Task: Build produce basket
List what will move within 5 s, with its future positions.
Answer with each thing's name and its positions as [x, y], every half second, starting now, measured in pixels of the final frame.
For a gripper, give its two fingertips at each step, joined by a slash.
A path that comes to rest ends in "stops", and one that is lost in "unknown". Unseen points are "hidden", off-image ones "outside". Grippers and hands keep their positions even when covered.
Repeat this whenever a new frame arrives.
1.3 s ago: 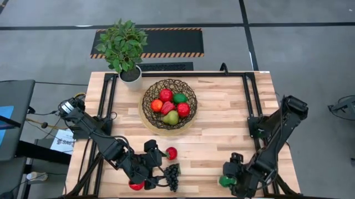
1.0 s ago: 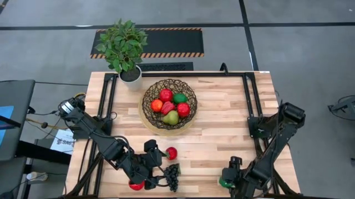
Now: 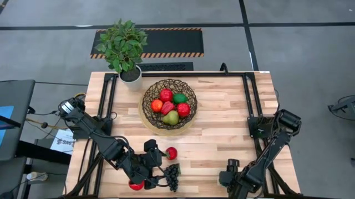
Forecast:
green lime: [227, 181] [216, 171] [205, 161] [195, 153] [188, 149] [186, 146] [186, 146] [186, 146] [188, 144] [191, 141] [190, 132]
robot's left gripper: [166, 156]/[167, 175] [170, 153]/[171, 173] [188, 144]/[187, 164] [190, 141]/[188, 162] [189, 139]/[189, 159] [188, 135]/[190, 154] [188, 135]/[190, 154] [188, 138]/[189, 153] [188, 137]/[189, 153] [187, 134]/[189, 149] [185, 139]/[187, 152]
robot's right gripper: [226, 184]/[226, 172] [216, 174]/[217, 161] [209, 164]/[209, 149] [192, 159]/[193, 144] [187, 158]/[187, 143] [185, 154]/[186, 139] [185, 153]/[186, 139] [185, 153]/[186, 139] [186, 156]/[188, 139] [190, 158]/[192, 140] [199, 147]/[204, 132]

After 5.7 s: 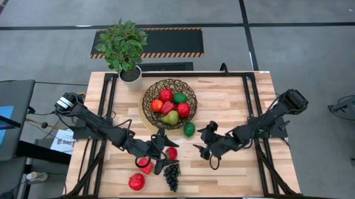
green lime: [189, 129] [188, 130] [188, 130] [189, 133] [201, 142] [212, 151] [220, 157] [221, 153] [220, 140] [217, 142] [217, 147]
robot's left gripper: [179, 147]/[179, 160] [178, 143]/[180, 157] [178, 143]/[180, 157] [177, 143]/[178, 157] [177, 144]/[178, 157] [176, 143]/[178, 156] [176, 142]/[178, 154] [175, 141]/[178, 154] [177, 142]/[180, 154] stops
robot's right gripper: [193, 145]/[198, 131] [191, 133]/[198, 123] [187, 134]/[195, 124] [188, 141]/[196, 131] [197, 146]/[205, 137] [197, 155]/[203, 144] [209, 155]/[216, 144] [217, 168]/[220, 153] [222, 158]/[224, 143] [216, 141]/[220, 128] [213, 147]/[215, 134]

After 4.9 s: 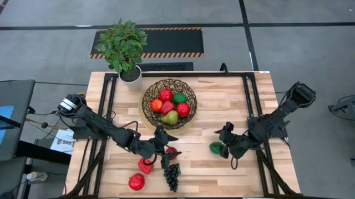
green lime: [217, 148] [220, 143] [221, 143] [222, 145] [217, 143] [209, 144] [203, 142] [202, 140] [200, 137] [197, 136] [196, 136]
robot's left gripper: [178, 140]/[181, 152] [178, 140]/[181, 153] [178, 141]/[181, 153] [178, 141]/[181, 153] [190, 143]/[190, 157] [195, 140]/[196, 155] [194, 138]/[196, 153] [194, 137]/[196, 151] [195, 139]/[196, 153] [195, 133]/[198, 146] [196, 132]/[198, 144]
robot's right gripper: [212, 145]/[215, 133] [214, 148]/[216, 135] [215, 148]/[219, 137] [216, 149]/[219, 139] [211, 149]/[211, 134] [203, 151]/[203, 137] [196, 147]/[196, 134] [194, 147]/[195, 134] [193, 142]/[194, 128] [191, 141]/[191, 128] [188, 141]/[189, 128]

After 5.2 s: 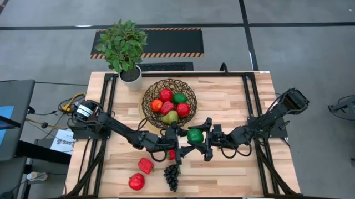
green lime: [195, 136] [195, 136] [194, 135] [186, 128] [176, 122] [160, 116] stops
robot's left gripper: [195, 131]/[198, 143] [196, 133]/[198, 143] [195, 134]/[197, 144] [194, 133]/[197, 143] [169, 115]/[175, 123] [154, 110]/[162, 121] [158, 113]/[166, 124] [168, 138]/[171, 152] [162, 145]/[165, 161] [161, 147]/[163, 163] [158, 149]/[161, 164]
robot's right gripper: [188, 141]/[189, 128] [188, 142]/[189, 128] [190, 143]/[192, 127] [196, 140]/[198, 124] [212, 142]/[213, 125] [209, 145]/[211, 129] [210, 145]/[213, 130] [209, 150]/[213, 138] [203, 156]/[205, 142] [201, 155]/[204, 142] [198, 154]/[201, 141]

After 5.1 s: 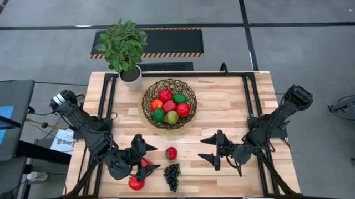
robot's left gripper: [157, 150]/[160, 165] [157, 150]/[159, 166] [156, 152]/[159, 168] [150, 154]/[153, 169] [148, 157]/[150, 172] [147, 158]/[150, 172] [148, 162]/[151, 176] [148, 164]/[151, 179] [148, 163]/[152, 178] [149, 163]/[152, 177] [151, 157]/[155, 172]
robot's right gripper: [198, 154]/[201, 141] [197, 153]/[200, 140] [197, 154]/[200, 141] [197, 155]/[200, 142] [197, 154]/[199, 141] [194, 156]/[196, 143] [176, 165]/[178, 149] [163, 159]/[167, 145] [166, 157]/[171, 144] [167, 156]/[170, 145] [171, 158]/[173, 143]

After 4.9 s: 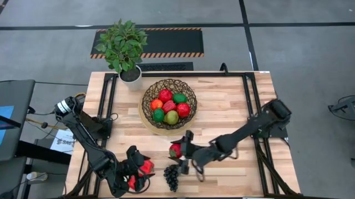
red tomato with green leaves: [176, 150] [188, 157] [195, 160] [197, 160] stops
robot's left gripper: [150, 159]/[155, 173] [160, 151]/[166, 166] [171, 150]/[175, 164] [179, 151]/[182, 166] [182, 153]/[183, 168] [182, 154]/[183, 168] [182, 154]/[183, 169] [182, 154]/[183, 169] [181, 158]/[181, 172] [180, 163]/[179, 177] [177, 172]/[175, 184]
robot's right gripper: [168, 157]/[171, 143] [184, 165]/[184, 148] [188, 170]/[188, 152] stops

